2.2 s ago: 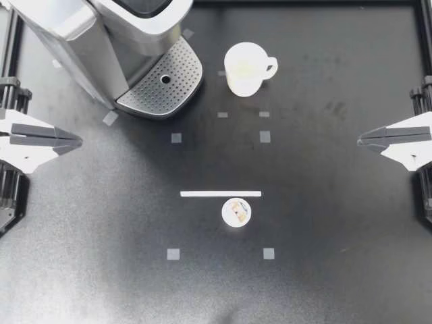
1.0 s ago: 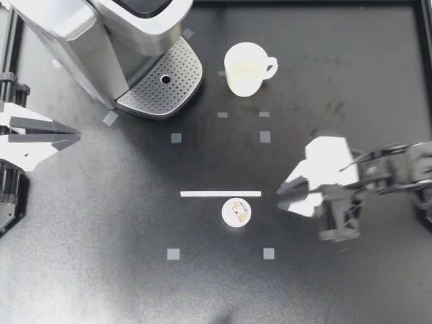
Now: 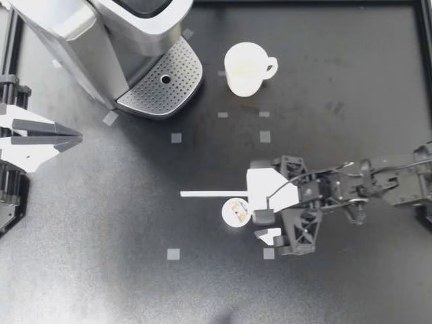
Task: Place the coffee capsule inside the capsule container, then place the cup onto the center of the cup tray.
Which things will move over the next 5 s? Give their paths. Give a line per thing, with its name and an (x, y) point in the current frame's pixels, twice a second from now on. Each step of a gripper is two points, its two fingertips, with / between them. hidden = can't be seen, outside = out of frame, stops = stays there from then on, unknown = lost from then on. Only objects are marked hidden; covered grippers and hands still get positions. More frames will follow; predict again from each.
white coffee capsule: (236, 213) (236, 213) (236, 213) (232, 209) (227, 205) (256, 199) (277, 193) (286, 190) stops
robot's left gripper: (78, 135)/(78, 144) (78, 136)/(78, 144) (80, 137)/(79, 146) (81, 139)/(80, 148) (105, 119)/(105, 127) (160, 83)/(161, 91) (164, 50)/(166, 57) (175, 50)/(177, 57) (168, 39)/(170, 45) (165, 23)/(168, 28) outside
robot's right gripper: (258, 242)/(255, 193) (249, 242)/(246, 194) (236, 237)/(234, 189) (234, 224)/(233, 194) (228, 219)/(230, 188) (255, 212)/(259, 182) (282, 205)/(284, 174) (293, 204)/(294, 173) stops

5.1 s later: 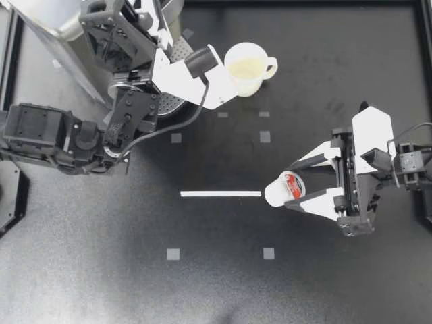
white coffee capsule: (285, 189) (282, 188) (279, 187) (275, 184) (258, 137) (239, 49) (207, 7) (182, 7) (176, 9) (171, 12) (167, 14)
silver coffee machine lid: (135, 5) (131, 4) (126, 3) (120, 2) stops
robot's right gripper: (290, 202)/(291, 172) (288, 201)/(289, 170) (285, 200)/(286, 169) (281, 198)/(281, 166) (269, 168)/(270, 134) (250, 45)/(263, 5) (203, 25)/outside (179, 23)/outside (177, 24)/outside (171, 27)/outside (162, 40)/outside

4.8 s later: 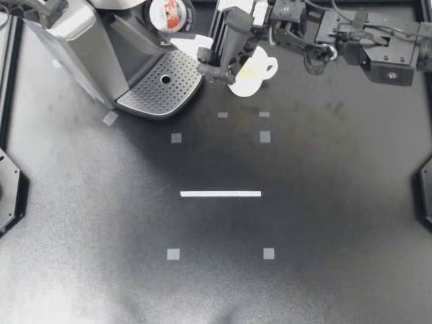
silver coffee machine lid: (119, 1) (119, 1) (119, 1) (119, 1) (119, 2) (119, 2) (131, 5) (137, 8) (138, 9) stops
robot's right gripper: (164, 39)/outside (161, 41)/outside (170, 38)/outside (217, 59)/outside (255, 69)/(271, 14) (256, 69)/(272, 14) (256, 71)/(272, 15) (263, 78)/(278, 23) (270, 81)/(285, 26) (272, 82)/(287, 27) (277, 35)/outside

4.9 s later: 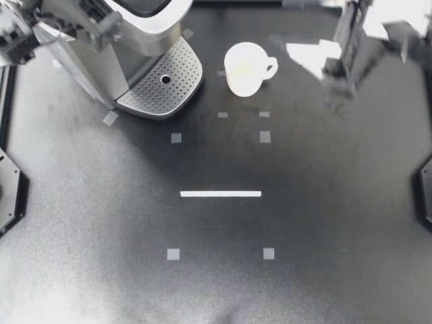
white cup: (248, 69) (248, 69) (248, 69) (248, 69) (248, 69) (248, 69) (248, 69) (247, 69) (233, 69) (204, 68) (186, 69)
robot's right gripper: (275, 40)/outside (287, 44)/(292, 3) (279, 69)/(276, 34) (277, 71)/(276, 37) (276, 78)/(275, 46) (275, 79)/(274, 50) (274, 80)/(273, 56) (271, 75)/(271, 66) (260, 76)/(260, 70) (228, 70)/(228, 63) (211, 74)/(211, 67)

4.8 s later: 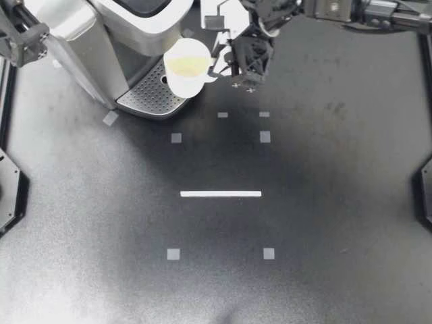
white cup: (188, 68) (182, 69) (177, 72) (175, 70) (173, 69) stops
robot's right gripper: (214, 73)/(214, 66) (208, 74)/(208, 68) (201, 76)/(201, 70) (198, 73)/(198, 67) (197, 85)/(198, 53) (213, 87)/(214, 54) (243, 83)/(247, 55) (252, 95)/(256, 73) (260, 96)/(264, 75) stops

